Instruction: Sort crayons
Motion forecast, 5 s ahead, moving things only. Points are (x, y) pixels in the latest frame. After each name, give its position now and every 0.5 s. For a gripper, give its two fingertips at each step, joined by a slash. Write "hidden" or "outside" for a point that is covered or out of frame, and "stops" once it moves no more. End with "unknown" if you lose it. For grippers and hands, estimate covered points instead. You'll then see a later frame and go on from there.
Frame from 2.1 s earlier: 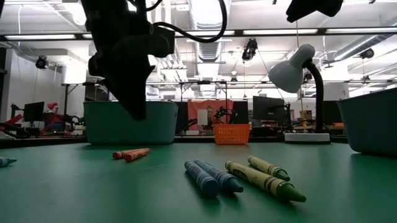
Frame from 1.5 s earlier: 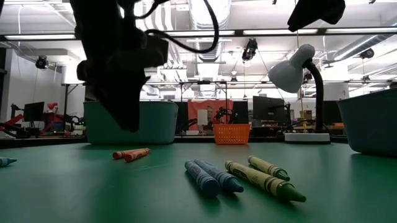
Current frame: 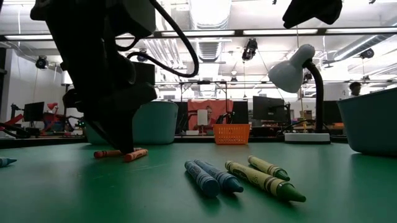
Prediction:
red crayon: (117, 152) (117, 144) (131, 84) (134, 84) hidden hidden hidden hidden hidden hidden hidden
robot's left gripper: (120, 154)/(124, 157) (120, 144)/(121, 144) (139, 85)/(139, 85) (138, 91)/(138, 91) (141, 109)/(141, 109) (143, 105)/(144, 106) (158, 61)/(160, 59) (149, 16)/(151, 10) outside outside outside
robot's right gripper: (285, 22)/(286, 26) (280, 26)/(281, 30) (278, 28)/(279, 31) (276, 25)/(277, 29) (271, 38)/(272, 41) (270, 39)/(272, 42) (257, 32)/(259, 37) (247, 36)/(245, 43) (294, 71)/(283, 74) (282, 112)/(269, 111) (265, 135)/(251, 132)

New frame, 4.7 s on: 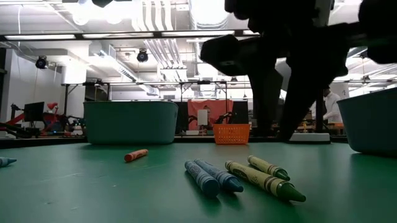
green crayon: (268, 168) (268, 168) (268, 168) (267, 165) (265, 150) (262, 135) (287, 100) (344, 76) hidden hidden hidden
green crayon: (264, 181) (264, 181) (264, 181) (256, 181) (220, 179) (183, 177) (163, 177) (157, 177) stops
blue crayon: (202, 178) (202, 178) (202, 178) (193, 178) (150, 178) (108, 178) (61, 177) (47, 178) (57, 178) stops
blue crayon: (218, 176) (218, 176) (218, 176) (213, 176) (184, 175) (155, 174) (140, 174) (137, 175) (140, 175) (143, 175) (143, 175)
robot's left gripper: outside outside outside outside outside outside (146, 10)/(146, 2) (141, 17)/(141, 9) stops
robot's right gripper: (282, 133)/(267, 131) (265, 137)/(251, 135) (260, 138)/(245, 135) (266, 151)/(236, 144) (270, 177)/(253, 175) (265, 165)/(263, 165) (284, 94)/(283, 94) (354, 65)/(354, 65) outside outside outside

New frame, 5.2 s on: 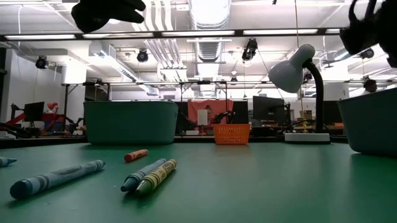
red crayon: (136, 155) (136, 155) (136, 155) (135, 155) (129, 154) (127, 136) (135, 69) (133, 79) hidden hidden hidden
robot's left gripper: (141, 19)/(142, 10) (149, 83)/(155, 76) (144, 123)/(157, 120) (132, 150)/(146, 152) (134, 153)/(141, 154) (141, 138)/(141, 138) (143, 72)/(143, 72) (138, 86)/(138, 86) (127, 106)/(127, 106) (131, 91)/(134, 91) (141, 41)/(143, 38)
robot's right gripper: outside (338, 43)/(338, 46) (327, 37)/(327, 41) (326, 40)/(326, 44) (326, 56)/(325, 58) (326, 60)/(325, 62) (315, 55)/(314, 58) (282, 54)/(282, 56) (277, 56)/(277, 58) (271, 53)/(271, 55) (257, 42)/(257, 43)

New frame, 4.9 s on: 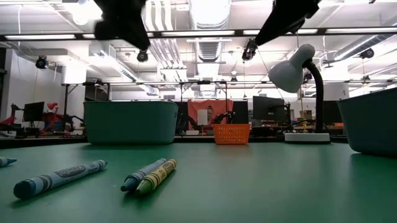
robot's left gripper: (145, 51)/(147, 49) (107, 38)/(110, 33) (47, 113)/(52, 110) outside/(1, 118) outside outside outside/(8, 152) outside/(9, 156) (3, 157)/(15, 160) (2, 154)/(14, 157) outside/(3, 141)
robot's right gripper: (258, 43)/(257, 44) (249, 33)/(249, 35) (240, 9)/(239, 11) (240, 11)/(240, 13) (239, 11)/(239, 13) (236, 7)/(236, 10) stops

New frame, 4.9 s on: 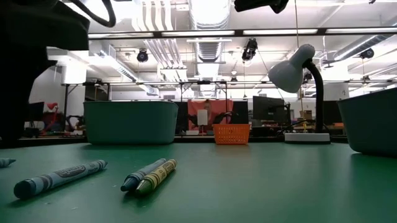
blue crayon: (3, 163) (5, 164) (14, 157) (81, 64) hidden hidden hidden hidden hidden hidden (218, 71)
robot's left gripper: outside/(10, 134) outside outside/(3, 166) (108, 68)/(108, 68) outside outside outside outside outside outside outside
robot's right gripper: (236, 7)/(236, 10) (236, 7)/(236, 10) (236, 7)/(236, 10) (237, 9)/(237, 12) outside outside outside outside outside outside (221, 77)/(221, 77)

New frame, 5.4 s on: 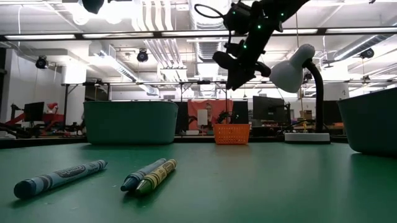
blue crayon: (59, 178) (59, 178) (59, 178) (59, 178) (59, 178) (59, 178) (61, 168) (131, 1) hidden hidden hidden
robot's left gripper: outside (141, 36)/(146, 22) (98, 90)/(104, 87) (95, 101)/(105, 99) (87, 137)/(106, 139) (95, 166)/(114, 173) (105, 160)/(106, 160) (157, 11)/(157, 11) outside outside outside
robot's right gripper: (229, 88)/(232, 89) (216, 75)/(221, 77) (210, 52)/(213, 55) (235, 38)/(235, 43) (255, 22)/(252, 29) (267, 12)/(263, 20) (273, 25)/(268, 30) (271, 63)/(267, 67) (219, 10)/(217, 16) outside outside

